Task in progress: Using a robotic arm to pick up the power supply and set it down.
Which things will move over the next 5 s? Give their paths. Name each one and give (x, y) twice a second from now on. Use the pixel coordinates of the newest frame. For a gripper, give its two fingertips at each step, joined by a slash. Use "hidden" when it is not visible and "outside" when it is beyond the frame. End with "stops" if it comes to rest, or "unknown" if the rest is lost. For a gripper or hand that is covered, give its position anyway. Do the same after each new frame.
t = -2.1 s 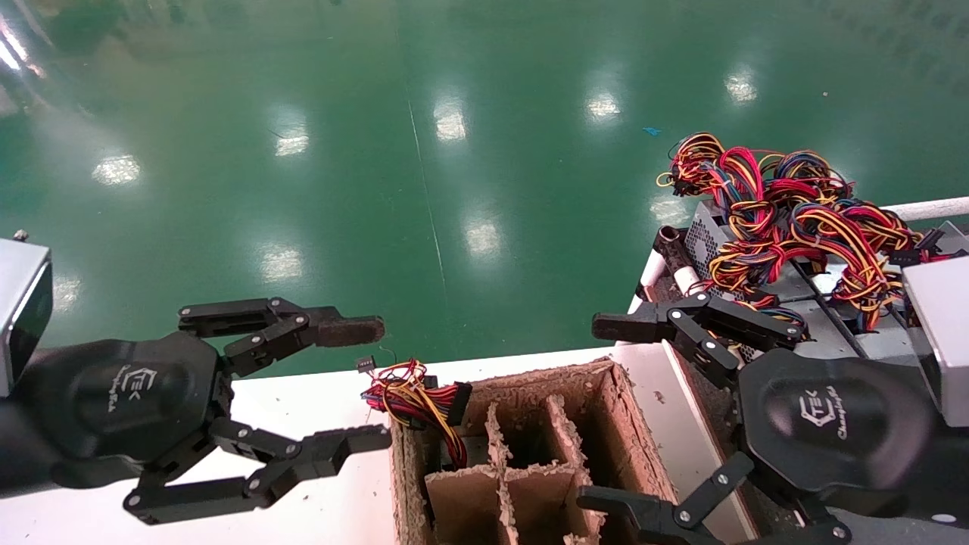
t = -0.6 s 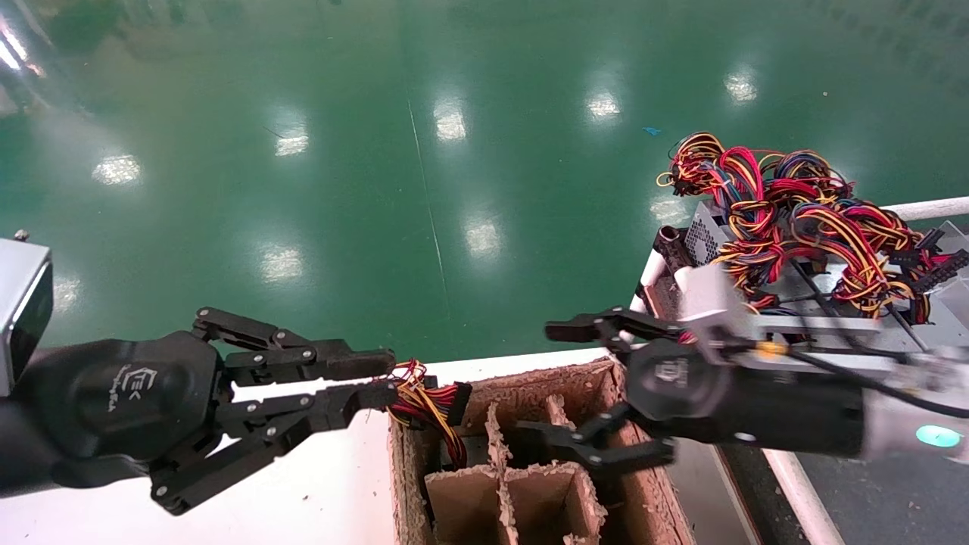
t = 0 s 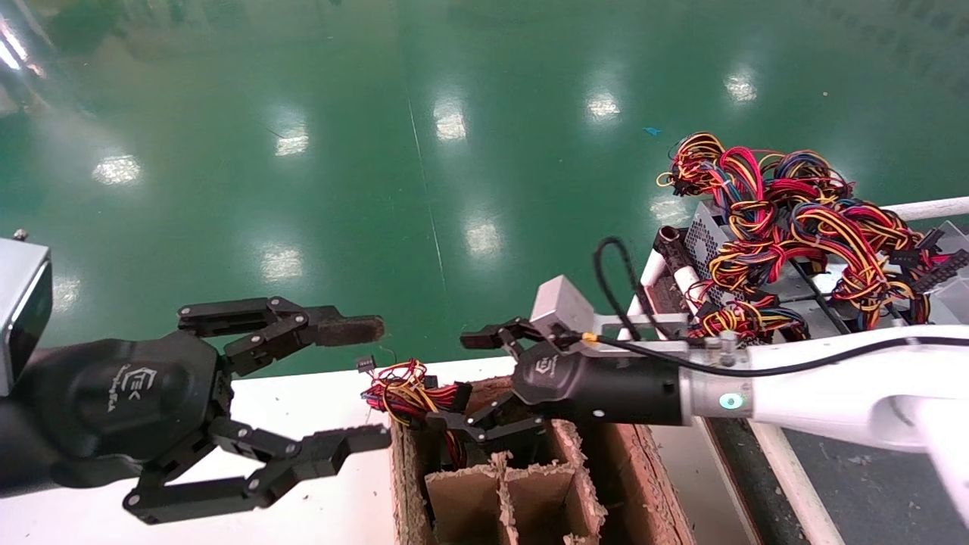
grey power supply with coloured cables: (438, 427) (437, 426) (434, 422) (434, 415) (444, 396) (455, 376) (502, 309) (587, 257) (684, 238) (807, 201) (933, 115)
cardboard box with dividers: (533, 477) (528, 478) (506, 483) (488, 486) (488, 481) (488, 476) (484, 460) stops
robot's left gripper: (391, 419)/(390, 342) (373, 456)/(375, 318) (364, 469)/(367, 310) stops
robot's right gripper: (436, 420)/(462, 355) (402, 413)/(429, 357) (403, 382)/(425, 347) (399, 365)/(408, 351) (396, 357)/(399, 353) (421, 307)/(423, 303) (485, 199)/(487, 195) (603, 76)/(606, 72) outside outside outside

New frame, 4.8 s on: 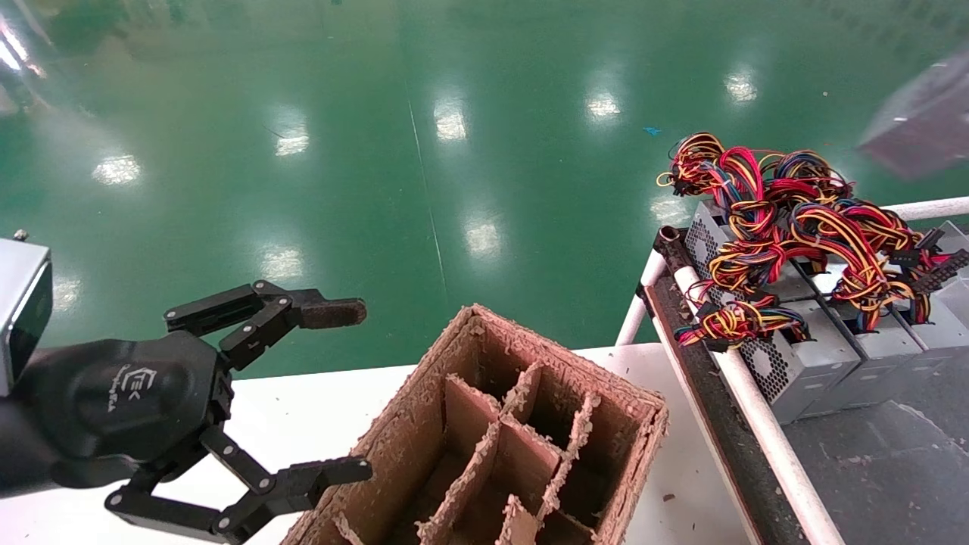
grey power supply with coloured cables: (933, 115) hidden hidden hidden hidden (961, 179) (957, 185) (953, 199) (951, 250) (953, 276) (954, 282)
robot's right gripper: outside outside outside outside outside outside outside outside outside outside (926, 160)/outside

